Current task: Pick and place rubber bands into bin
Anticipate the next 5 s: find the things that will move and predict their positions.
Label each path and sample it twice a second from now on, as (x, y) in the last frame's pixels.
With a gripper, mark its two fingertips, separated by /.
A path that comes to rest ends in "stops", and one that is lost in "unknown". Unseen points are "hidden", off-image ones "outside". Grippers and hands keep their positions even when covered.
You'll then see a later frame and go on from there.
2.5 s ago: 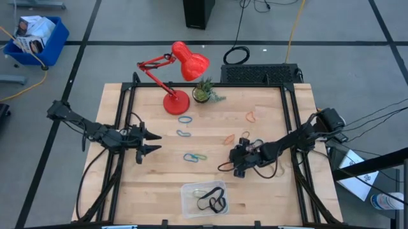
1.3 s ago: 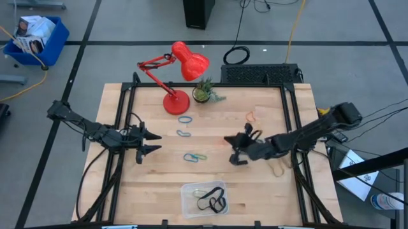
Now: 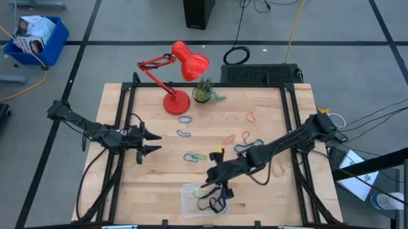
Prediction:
orange rubber band: (204, 188) (208, 195) (208, 197) (212, 199) (213, 196) (212, 191) stops
robot's right gripper: (207, 181)/(207, 181) (208, 191)/(208, 191) (209, 193)/(209, 192) (209, 194)/(209, 192) (212, 197)/(210, 191) (231, 164)/(231, 158) (243, 163)/(243, 157) (240, 165)/(240, 160) (241, 167)/(242, 162) (235, 170)/(235, 165) (237, 168)/(237, 164)

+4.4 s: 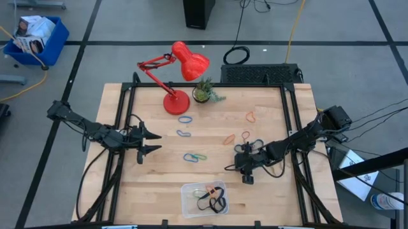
small dark rubber band: hidden hidden hidden (219, 165) (209, 166) (207, 180) hidden hidden hidden hidden hidden
robot's right gripper: (235, 170)/(235, 165) (236, 169)/(236, 164) (237, 166)/(237, 166) (218, 163)/(218, 163) (207, 158)/(207, 158) (210, 181)/(210, 181) (212, 196)/(212, 196) (210, 193)/(210, 193) stops

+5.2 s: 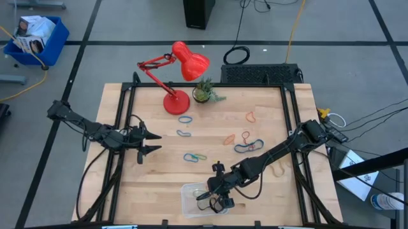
tan rubber band: (277, 167) (277, 167) (277, 167) (277, 167) (277, 167) (277, 167) (277, 167) (276, 167) (276, 167) (265, 162) (247, 151)
robot's right gripper: (212, 191)/(212, 191) (213, 194)/(211, 188) (218, 190)/(217, 183) (258, 157)/(262, 152) (269, 161)/(273, 158) (267, 165)/(271, 162) (266, 166)/(270, 163) (266, 165)/(269, 163) (269, 163)/(269, 163) (264, 164)/(264, 164) (238, 149)/(238, 149)

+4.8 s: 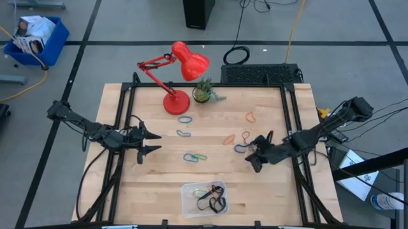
tan rubber band: (249, 155) (243, 144) (226, 164) (207, 194) (204, 202) stops
robot's right gripper: (244, 158)/(244, 158) (247, 141)/(247, 141) (223, 160)/(223, 160) (201, 195)/(201, 195) (202, 202)/(202, 202) (210, 198)/(210, 198) (207, 201)/(207, 200) (207, 201)/(207, 200) (207, 202)/(207, 199) (207, 204)/(206, 198) (209, 206)/(207, 198)

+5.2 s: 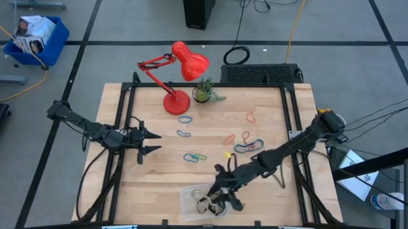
large blue rubber band: (249, 146) (249, 146) (249, 146) (249, 146) (249, 146) (249, 146) (249, 146) (249, 146) (249, 147) (248, 147) (234, 146)
robot's right gripper: (212, 202)/(209, 194) (224, 175)/(223, 167) (227, 162)/(227, 154) (234, 155)/(235, 148) (236, 150)/(237, 145) (239, 151)/(240, 147) (239, 154)/(239, 150) (238, 154)/(238, 151) (238, 154)/(239, 152) (237, 152)/(237, 152) (229, 151)/(229, 151)

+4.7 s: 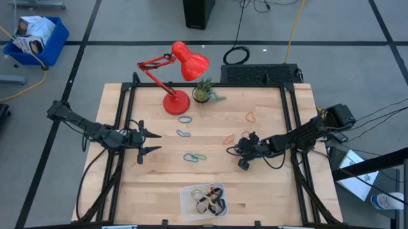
large blue rubber band: (247, 147) (225, 145) (230, 138) (213, 164) (205, 191) (205, 197) stops
thin red rubber band: (247, 141) (240, 146) (240, 146) (240, 146) (240, 146) (240, 146) (240, 146) hidden hidden hidden hidden
robot's right gripper: (237, 152)/(237, 152) (222, 146)/(222, 146) (230, 130)/(230, 130) (212, 165)/(212, 165) (205, 197)/(205, 197) (208, 200)/(208, 200) (208, 204)/(207, 200) (213, 202)/(211, 195) (225, 173)/(224, 165) (231, 156)/(231, 150) (234, 158)/(235, 155)

